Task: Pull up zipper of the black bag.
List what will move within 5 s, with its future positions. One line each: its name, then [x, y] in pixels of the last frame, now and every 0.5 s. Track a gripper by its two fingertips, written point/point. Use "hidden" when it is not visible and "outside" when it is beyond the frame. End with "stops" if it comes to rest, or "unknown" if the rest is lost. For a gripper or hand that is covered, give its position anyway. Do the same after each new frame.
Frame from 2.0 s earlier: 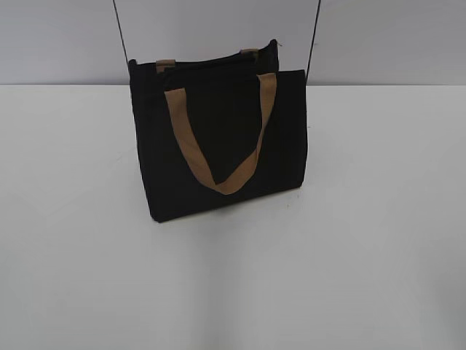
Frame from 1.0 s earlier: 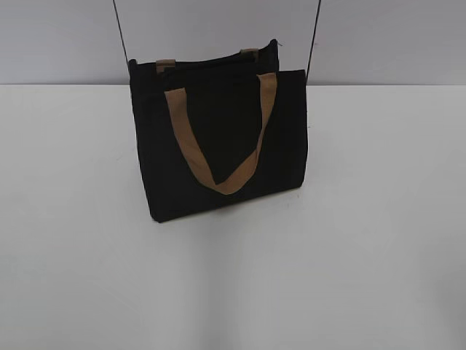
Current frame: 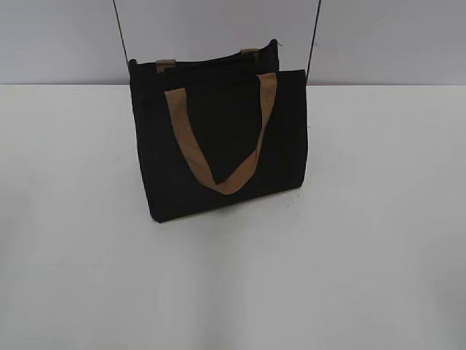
robot's left gripper: outside outside [45, 116]/[79, 124] [95, 139]/[123, 148] [134, 157]/[155, 169] [143, 153]/[160, 163] [148, 155]/[156, 160] [147, 154]/[147, 154] [143, 136]/[143, 136] [136, 141]/[136, 141] [140, 162]/[157, 172]

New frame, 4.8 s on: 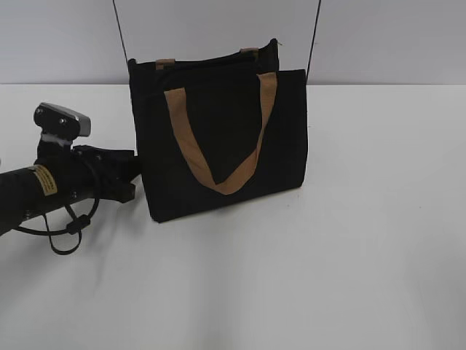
robot's left gripper: [134, 157]/[146, 163] [145, 153]/[162, 162] [151, 141]/[161, 146] [154, 148]/[156, 149] [143, 132]/[145, 133] [105, 71]/[107, 72] [98, 51]/[100, 53] [92, 29]/[94, 30] [90, 24]/[92, 25] stops
robot's right gripper: outside outside outside outside outside outside outside [457, 132]/outside [342, 86]/[362, 72] [214, 80]/[235, 62] [169, 75]/[187, 54]

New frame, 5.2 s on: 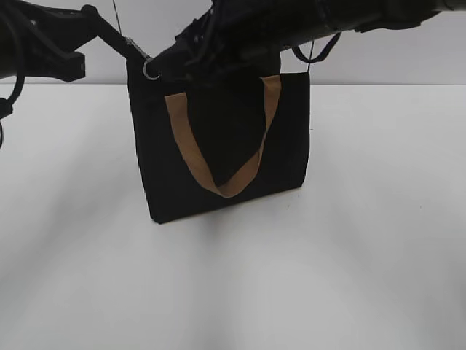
robot's left gripper: [91, 23]/[93, 24] [91, 23]/[93, 24] [91, 23]/[93, 24] [91, 23]/[94, 24] [92, 23]/[94, 24] [92, 24]/[94, 25] [92, 24]/[94, 25] [92, 26]/[94, 27] [91, 28]/[93, 29] [82, 28]/[85, 29] [82, 27]/[84, 28]
robot's right gripper: [160, 67]/[178, 47] [151, 75]/[169, 57] [149, 83]/[166, 65] [141, 84]/[155, 69] [144, 82]/[156, 70] [145, 86]/[156, 75] [148, 74]/[159, 63] [176, 74]/[186, 64] [203, 78]/[212, 69] [217, 81]/[226, 72] [221, 63]/[230, 53]

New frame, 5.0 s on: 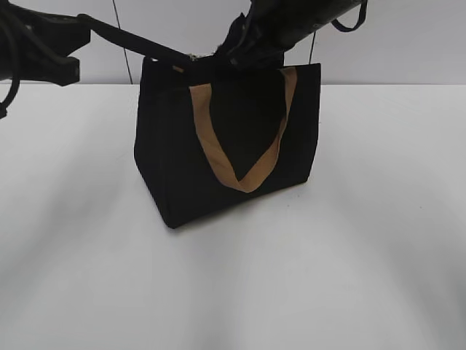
robot's left gripper: [82, 27]/[84, 28] [79, 29]/[81, 30] [79, 29]/[81, 30] [79, 29]/[81, 30] [79, 29]/[81, 30] [75, 26]/[83, 29] [36, 59]/[73, 63] [19, 137]/[59, 134] outside/[25, 183] outside outside
robot's right gripper: [223, 64]/[231, 54] [253, 60]/[262, 51] [283, 52]/[292, 45] [289, 55]/[298, 48] [287, 59]/[301, 51] [291, 34]/[311, 25] [304, 58]/[324, 50] [314, 74]/[334, 66] [360, 105]/[385, 98] [417, 102]/[448, 97] outside

